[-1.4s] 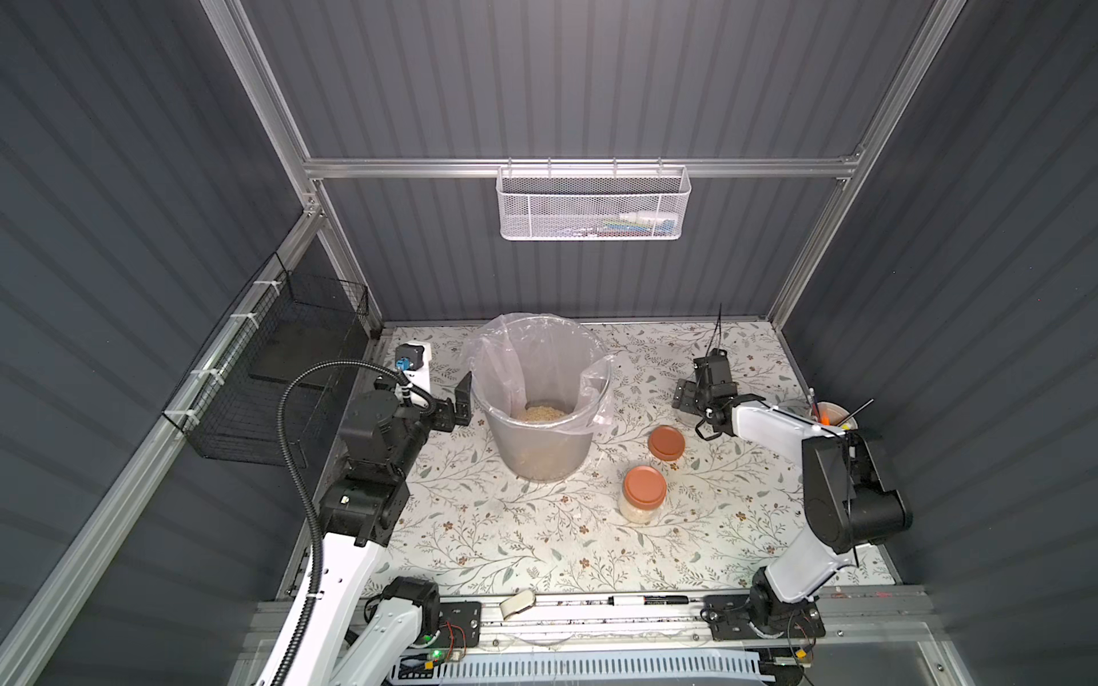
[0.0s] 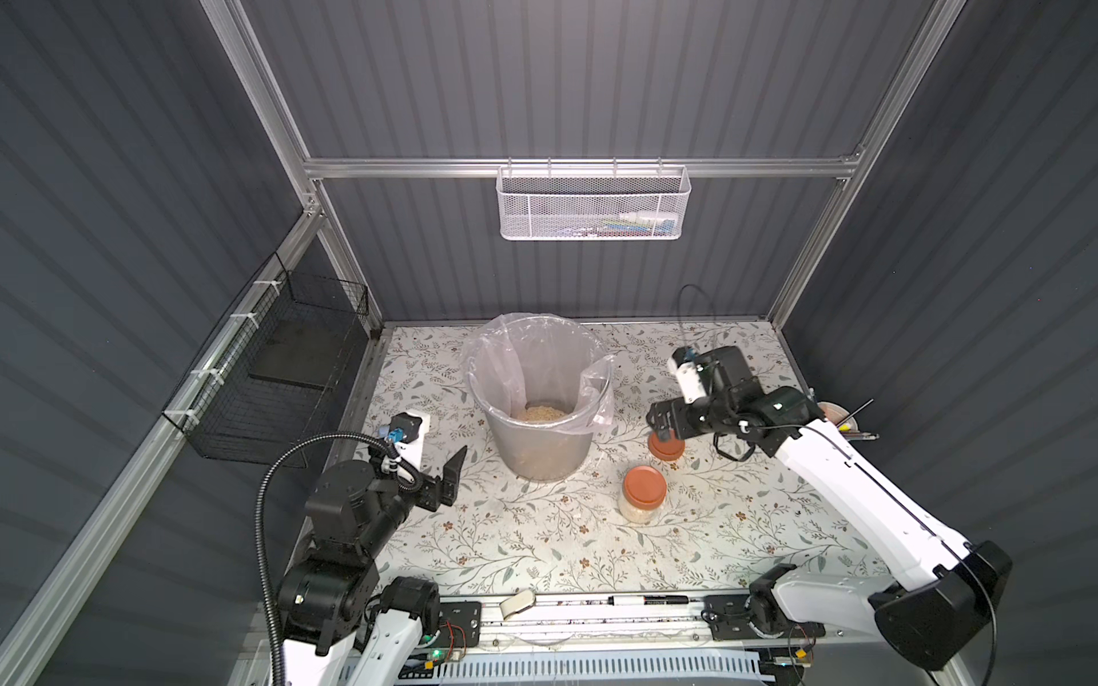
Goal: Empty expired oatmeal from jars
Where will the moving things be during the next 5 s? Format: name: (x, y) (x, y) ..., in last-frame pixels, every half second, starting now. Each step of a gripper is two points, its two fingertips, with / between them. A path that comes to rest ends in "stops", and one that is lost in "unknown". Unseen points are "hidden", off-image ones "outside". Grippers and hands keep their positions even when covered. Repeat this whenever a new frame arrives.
clear oatmeal jar: (642, 496) hidden hidden hidden (647, 422) (602, 352) (561, 345) stops
orange jar lid: (643, 485) hidden hidden hidden (661, 405) (623, 331) (582, 326) (580, 328) (575, 329) stops
left gripper: (467, 446)/(439, 451) (474, 450)/(444, 451) (482, 455)/(448, 451) (489, 460)/(453, 451) (510, 446)/(472, 415) (544, 418)/(523, 381) (568, 393)/(542, 360) (568, 381)/(544, 348) stops
right gripper: (652, 436)/(647, 415) (645, 458)/(649, 436) (638, 481)/(651, 457) (631, 504)/(654, 478) (638, 434)/(650, 401) (588, 362)/(607, 333) (549, 353)/(575, 324) (547, 353)/(573, 324) (542, 353)/(568, 323) (540, 353)/(566, 322) (544, 334)/(561, 311)

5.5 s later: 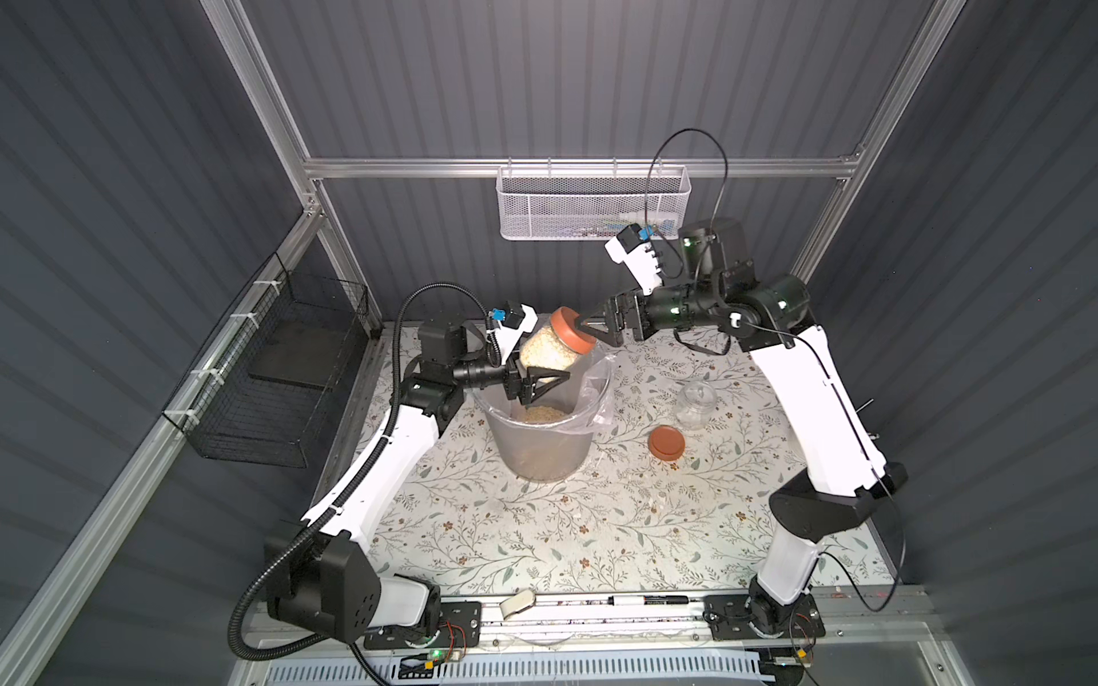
clear oatmeal jar: (554, 343) (567, 354) (568, 359) (563, 360) (558, 361) (555, 363) (551, 365) (551, 373) (549, 367) stops
orange jar lid: (573, 329) (586, 341) (586, 344) (579, 345) (574, 347) (571, 350) (570, 353) (570, 360) (569, 352) stops
left gripper: (570, 374)/(546, 336) (584, 390)/(557, 346) (585, 396)/(556, 350) (580, 397)/(553, 351) (573, 396)/(549, 351) (568, 396)/(544, 353) (565, 396)/(541, 353) (564, 403)/(542, 360) (564, 398)/(540, 354) stops
right gripper: (575, 324)/(587, 314) (571, 345)/(593, 323) (570, 354)/(595, 329) (565, 361)/(584, 325) (570, 346)/(585, 321) (562, 331)/(579, 318) (551, 342)/(570, 322) (554, 341)/(571, 324) (552, 345)/(569, 325) stops

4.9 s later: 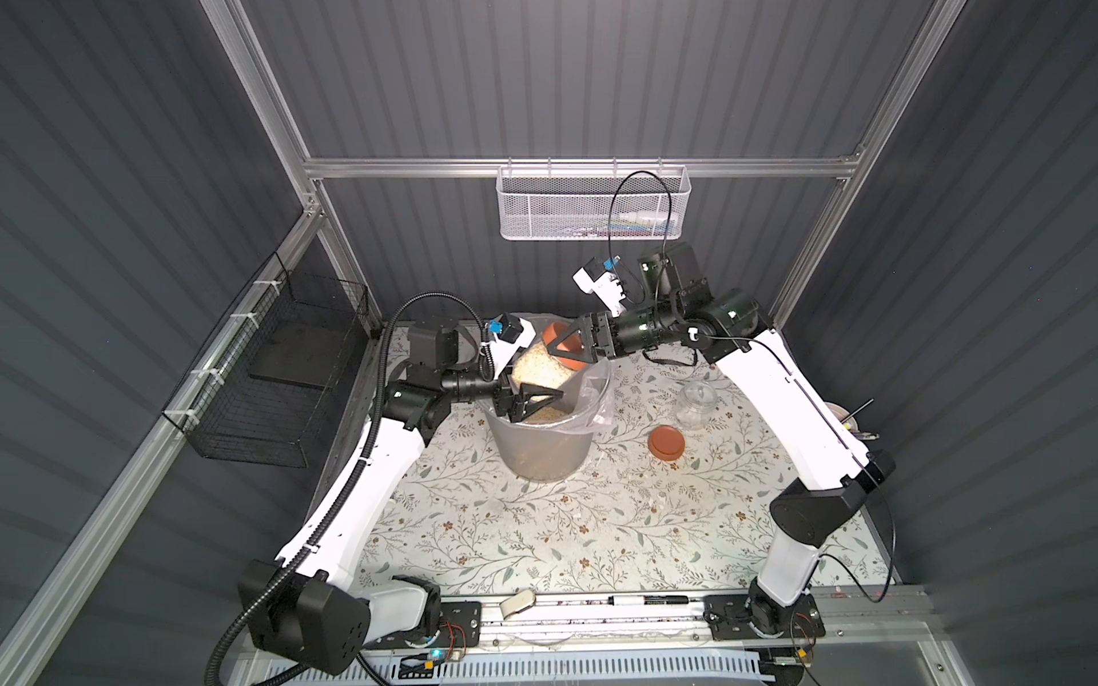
right gripper: (547, 350)/(568, 328) (559, 370)/(582, 333) (568, 373)/(589, 334) (562, 347)/(581, 325) (548, 331)/(567, 321) (542, 340)/(563, 326) (545, 348)/(565, 329) (549, 353)/(570, 333) (565, 345)/(580, 331) (564, 340)/(579, 326) (542, 344)/(563, 323)

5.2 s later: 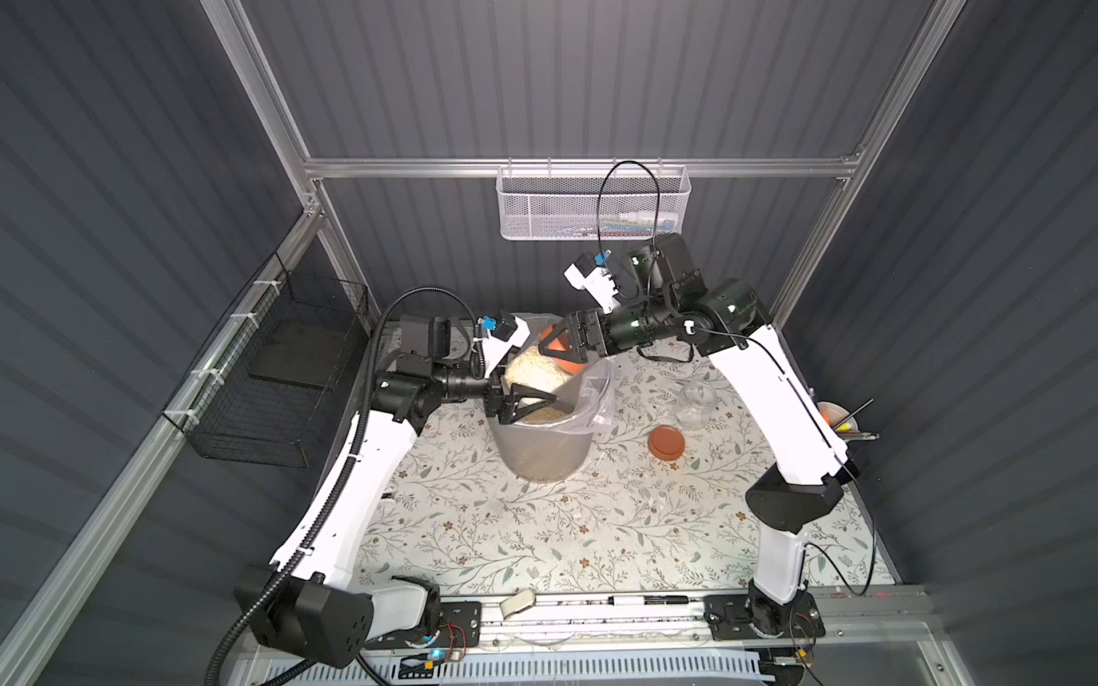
clear oatmeal jar: (542, 364) (548, 369) (549, 366) (549, 363) (537, 350) (520, 360) (547, 370) (549, 393) hidden hidden hidden
orange jar lid: (563, 350) (568, 357) (585, 350) (616, 341) (676, 425) (693, 478) (690, 485) (684, 484) stops
left gripper: (556, 398)/(532, 352) (562, 404)/(536, 357) (561, 401)/(536, 354) (561, 398)/(535, 351) (552, 384)/(525, 338) (528, 393)/(508, 350) (540, 393)/(546, 355) (532, 412)/(559, 386) (528, 429)/(558, 408) stops
right gripper: (539, 348)/(561, 328) (547, 360)/(571, 336) (567, 367)/(591, 334) (596, 360)/(624, 327) (655, 432)/(676, 418) (669, 482)/(681, 461) (666, 489)/(674, 465) (662, 484)/(673, 463) (657, 480)/(661, 453) (664, 449)/(666, 424) (635, 418)/(639, 397)

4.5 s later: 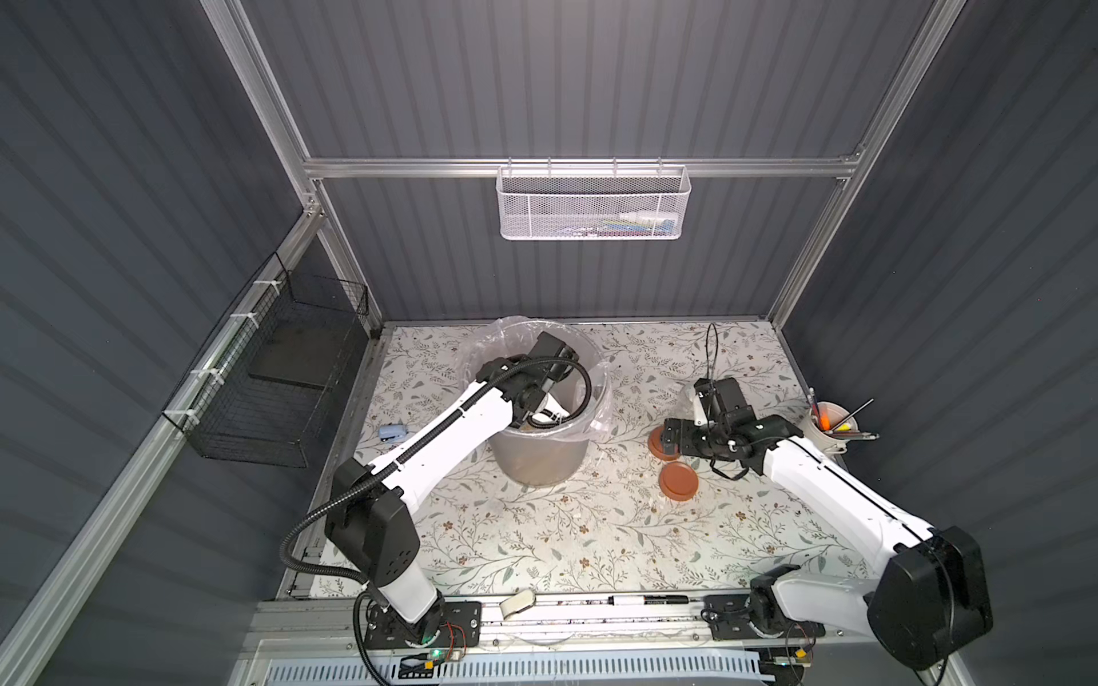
bin with plastic liner: (539, 403) (542, 405) (545, 408) (546, 412) (550, 407) (554, 405) (554, 406) (554, 406) (559, 413) (574, 381) (569, 382)
right gripper: (664, 449)/(666, 424) (635, 418)/(639, 397) (606, 387)/(613, 370) (583, 357)/(592, 343) (602, 356)/(598, 339) (611, 347)/(606, 330) (596, 348)/(598, 334) (588, 354)/(595, 341) (598, 360)/(595, 346) (604, 355)/(597, 343) (590, 361)/(583, 349)

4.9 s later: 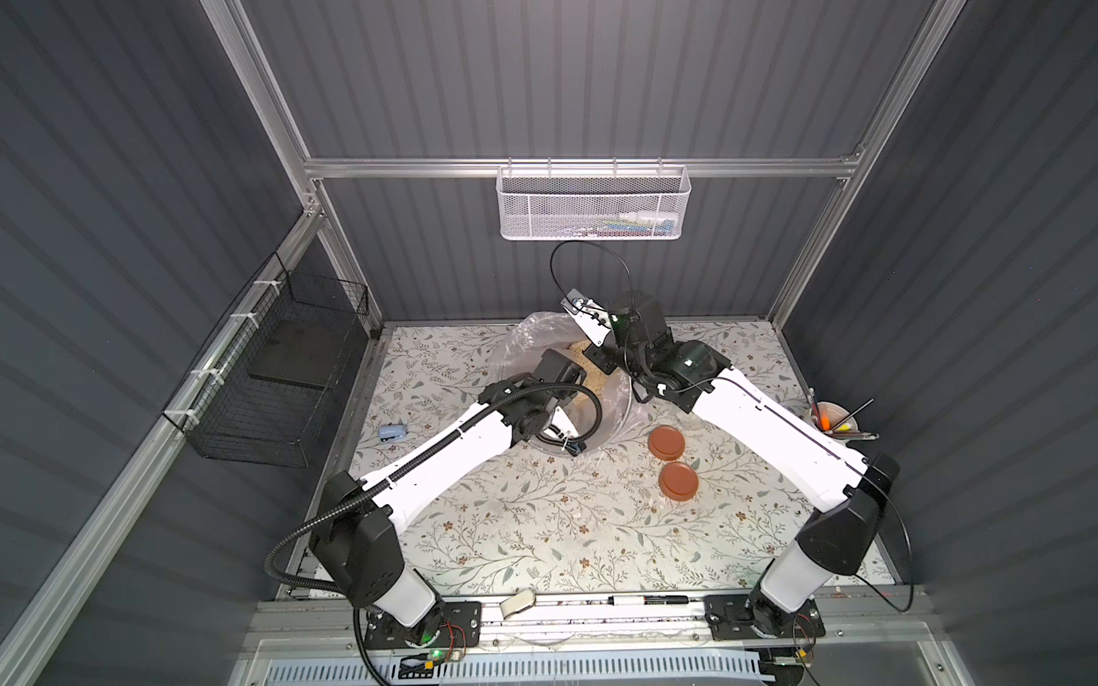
clear oatmeal jar: hidden hidden (546, 412) (546, 412) (546, 412) (546, 401) (549, 381) (547, 370) (544, 359) (546, 365) (547, 370)
bin with plastic liner: (570, 382) (567, 380) (564, 378) (562, 376) (560, 375) (556, 376) (556, 406) stops
left gripper: (530, 441)/(563, 425) (529, 433)/(563, 419) (529, 425)/(563, 412) (528, 421)/(563, 410) (528, 421)/(563, 410) (527, 409)/(562, 398) (530, 396)/(561, 372) (534, 392)/(550, 359) (538, 387)/(539, 346) (543, 396)/(537, 349) (549, 399)/(536, 353)
right gripper: (590, 362)/(583, 350) (589, 360)/(583, 348) (589, 358)/(582, 346) (587, 355)/(581, 343) (586, 353)/(579, 339) (588, 346)/(583, 332) (595, 353)/(592, 338) (593, 346)/(596, 332) (591, 338)/(600, 327) (582, 345)/(594, 330) (570, 354)/(580, 337)

